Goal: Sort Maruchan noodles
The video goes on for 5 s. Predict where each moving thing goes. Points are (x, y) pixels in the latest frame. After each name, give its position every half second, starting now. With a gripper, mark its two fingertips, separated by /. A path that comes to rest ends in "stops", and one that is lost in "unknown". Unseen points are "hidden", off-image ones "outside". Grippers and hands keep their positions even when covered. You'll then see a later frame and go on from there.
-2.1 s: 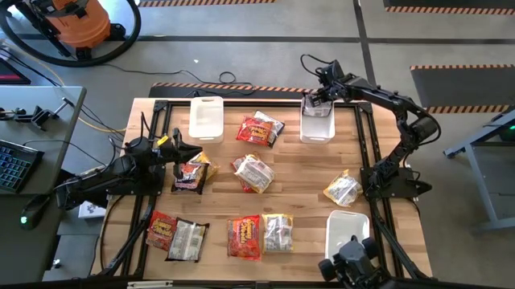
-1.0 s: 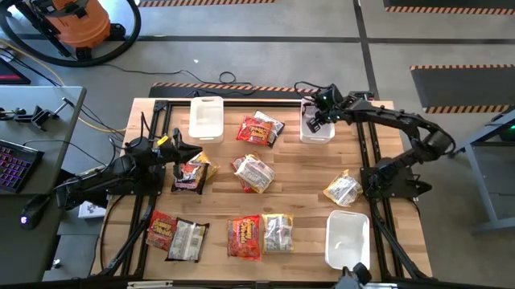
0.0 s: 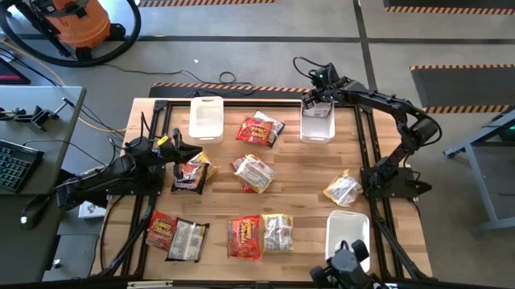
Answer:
robot's left gripper: (203, 149)/(203, 150) (203, 149)/(203, 150) (203, 149)/(203, 150) (203, 149)/(203, 150) (202, 149)/(202, 150) (198, 142)/(198, 143) (199, 139)/(199, 140) (216, 137)/(216, 138) (240, 134)/(241, 140) (251, 135)/(252, 145) (254, 132)/(255, 142)
robot's right gripper: (313, 94)/(313, 94) (308, 90)/(308, 90) (302, 106)/(302, 106) (291, 131)/(291, 131) (288, 142)/(288, 142) (289, 138)/(289, 138) (290, 136)/(290, 136) (290, 135)/(290, 135) (292, 128)/(292, 128) stops

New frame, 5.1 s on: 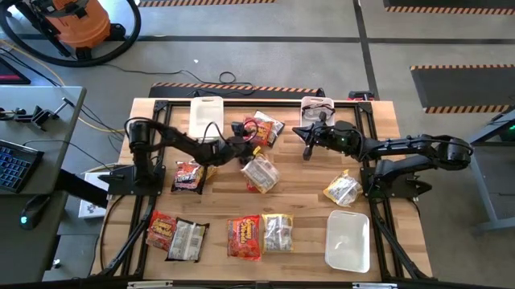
black noodle packet: (318, 112) (318, 112) (318, 112) (318, 115) (316, 122) stops
red noodle packet: (256, 132) (254, 128) (245, 121) (220, 102) (212, 104) (210, 104) (206, 104) (205, 105) (205, 106) (205, 109) (205, 111)
robot's left gripper: (253, 131)/(255, 140) (254, 134)/(254, 135) (244, 110)/(244, 110) (218, 97)/(218, 97) (208, 99)/(208, 99) (204, 95)/(204, 95) (197, 94)/(197, 94) (196, 98)/(196, 98) (200, 95)/(200, 95) (198, 88)/(200, 91) (206, 111)/(206, 111)

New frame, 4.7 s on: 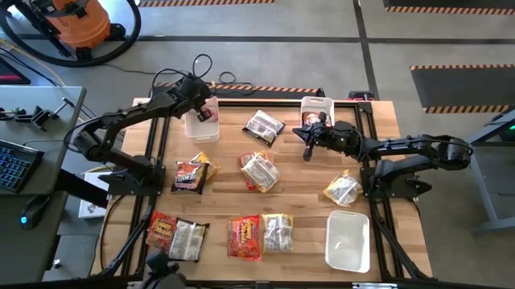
red noodle packet: (205, 111) (205, 111) (206, 110) (202, 109) (199, 109) (196, 108) (194, 109) (195, 109) stops
robot's left gripper: (201, 95)/(202, 96) (203, 123)/(203, 123) (213, 120)/(213, 120) (210, 109)/(210, 109) (203, 113)/(203, 113) (201, 112)/(201, 112) (196, 108)/(196, 108) (199, 109)/(199, 109) (213, 108)/(213, 108) (210, 106)/(210, 106) (205, 124)/(205, 124)

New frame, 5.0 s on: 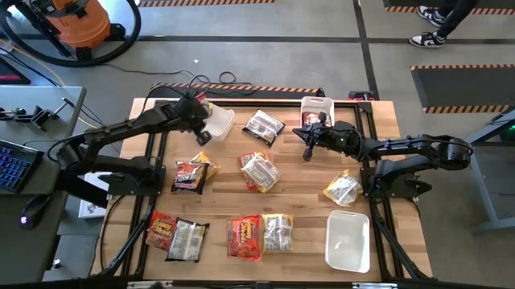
yellow noodle packet: (261, 173) (261, 173) (261, 173) (261, 173) (261, 173) (263, 174) (267, 172) (272, 166) (273, 165) (275, 165) (292, 182)
robot's left gripper: (205, 124)/(205, 124) (189, 127)/(189, 127) (194, 128)/(194, 128) (232, 153)/(232, 153) (240, 166)/(240, 173) (251, 172)/(251, 178) (261, 177)/(261, 177) (270, 166)/(270, 166) (271, 167)/(271, 167) (271, 166)/(271, 167) (253, 141)/(253, 145)
robot's right gripper: (292, 130)/(292, 130) (292, 130)/(292, 130) (292, 130)/(292, 130) (291, 131)/(291, 131) (289, 135)/(290, 131) (283, 145)/(287, 135) (285, 158)/(290, 147) (280, 171)/(286, 157) (272, 173)/(278, 161) (272, 171)/(275, 165) (285, 179)/(287, 173)

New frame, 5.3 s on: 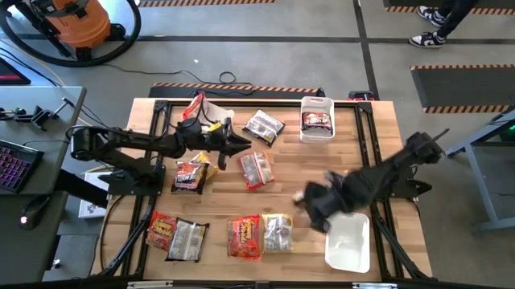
yellow noodle packet: (309, 200) (347, 258) (351, 262) stops
robot's right gripper: (314, 208)/(316, 203) (345, 256)/(347, 251) (352, 259)/(353, 254) (359, 258)/(360, 252) (352, 260)/(353, 255) (352, 264)/(352, 253) (352, 275)/(354, 261) (356, 279)/(358, 265) (348, 262)/(352, 251) (309, 220)/(309, 219) (294, 162)/(294, 162)

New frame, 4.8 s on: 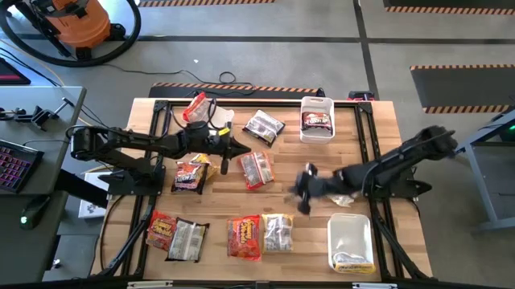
robot's left gripper: (251, 150)/(251, 150) (252, 142)/(252, 142) stops
robot's right gripper: (288, 190)/(288, 190) (312, 130)/(312, 129) (316, 131)/(320, 120) (317, 123)/(317, 122) (317, 117)/(317, 116) (314, 126)/(320, 116) (314, 126)/(317, 121) (315, 117)/(315, 117) (315, 122)/(316, 121) (306, 126)/(317, 119) (309, 130)/(317, 124)

